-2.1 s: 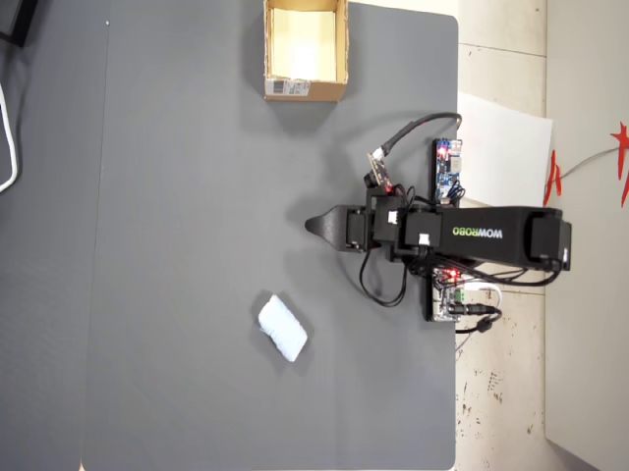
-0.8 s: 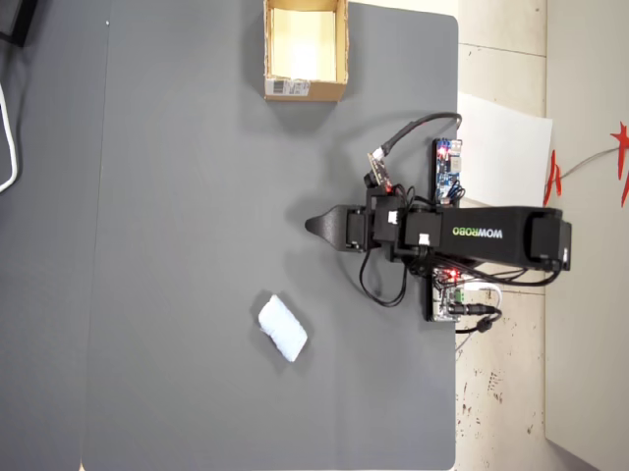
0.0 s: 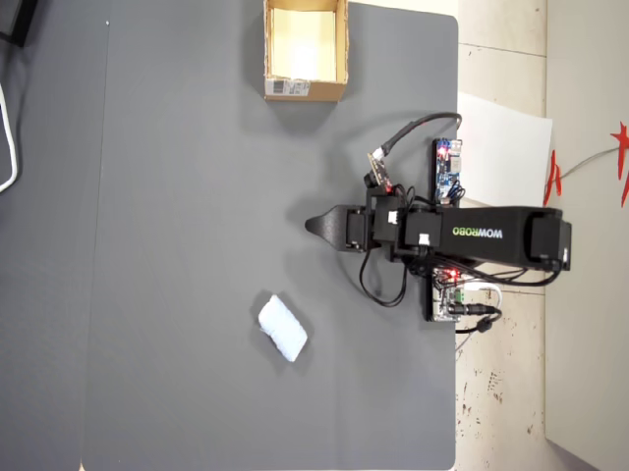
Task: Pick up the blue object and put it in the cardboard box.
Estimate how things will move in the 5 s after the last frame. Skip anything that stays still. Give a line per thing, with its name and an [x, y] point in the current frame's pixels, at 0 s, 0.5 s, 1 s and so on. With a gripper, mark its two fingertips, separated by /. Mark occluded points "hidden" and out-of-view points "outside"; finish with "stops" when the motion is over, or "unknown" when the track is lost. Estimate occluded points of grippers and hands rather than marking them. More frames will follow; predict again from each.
light blue yarn spool: [283, 328] [283, 328] [283, 328] [283, 328] [283, 328] [283, 328] [283, 328] [283, 328] [283, 328] [284, 327] [291, 289]
black robot gripper: [306, 226]/[313, 226] [306, 226]/[313, 226] [306, 226]/[313, 226] [306, 226]/[313, 226] [306, 244]/[313, 242] [312, 286]/[319, 270] [310, 324]/[321, 293] [299, 351]/[312, 313] [272, 355]/[293, 316] [274, 340]/[291, 321] [282, 300]/[295, 288]

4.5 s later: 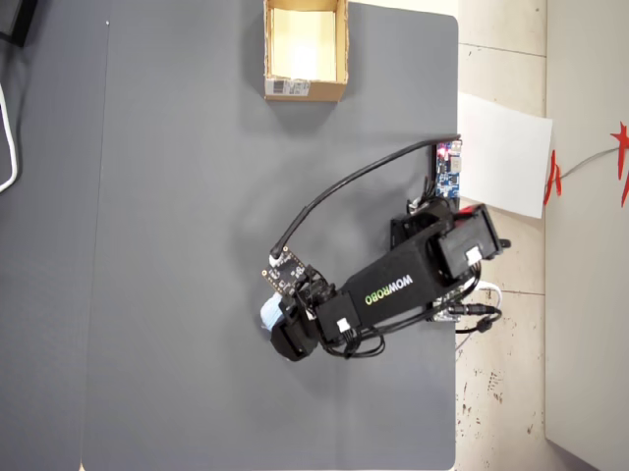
light blue yarn spool: [284, 327] [291, 289] [298, 232] [305, 144] [312, 56] [305, 36] [300, 40] [297, 53] stops
black robot gripper: [274, 340]/[291, 321] [282, 300]/[295, 288] [290, 235]/[299, 236] [300, 133]/[305, 154] [311, 31]/[311, 72] [307, 10]/[306, 56] [300, 3]/[300, 52] [285, 43]/[291, 80] [284, 144]/[290, 162] [292, 215]/[299, 218] [304, 226]/[310, 226]

